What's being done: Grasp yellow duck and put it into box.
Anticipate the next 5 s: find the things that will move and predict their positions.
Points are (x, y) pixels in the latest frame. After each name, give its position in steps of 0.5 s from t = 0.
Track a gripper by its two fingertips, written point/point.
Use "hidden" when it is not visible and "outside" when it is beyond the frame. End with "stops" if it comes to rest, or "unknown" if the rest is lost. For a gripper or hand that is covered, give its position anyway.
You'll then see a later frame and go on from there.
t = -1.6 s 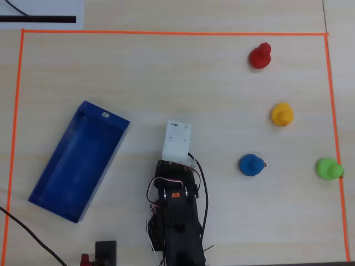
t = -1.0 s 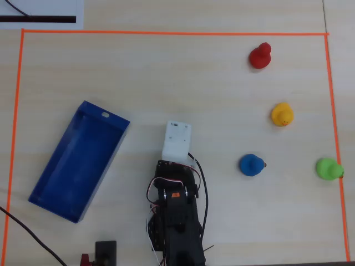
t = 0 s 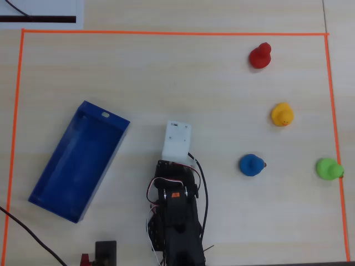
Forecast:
yellow rubber duck: (282, 114) (282, 114) (282, 114) (282, 114) (282, 114) (282, 114) (282, 114) (282, 114) hidden (288, 117) (290, 119)
gripper: (172, 164)/(172, 164) (172, 164)/(172, 164) (172, 164)/(172, 164) (181, 141)/(177, 140) (226, 105)/(203, 90) (265, 125)/(251, 104) (253, 146)/(235, 128) (284, 112)/(271, 90) (295, 116)/(283, 94) (295, 121)/(284, 99) (286, 131)/(273, 111)

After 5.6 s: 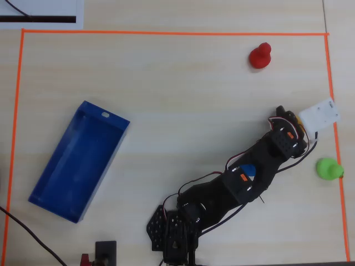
yellow rubber duck: (292, 121) hidden (250, 112) (216, 136) (172, 168) hidden hidden hidden (79, 148) stops
gripper: (292, 130)/(283, 110) (292, 124)/(289, 119) (276, 104)/(274, 101) (207, 151)/(203, 148) (159, 166)/(155, 166) (104, 157)/(99, 158) (78, 152)/(74, 153) (85, 150)/(70, 152) (95, 143)/(80, 144) (157, 135)/(157, 135) (171, 162)/(171, 162)

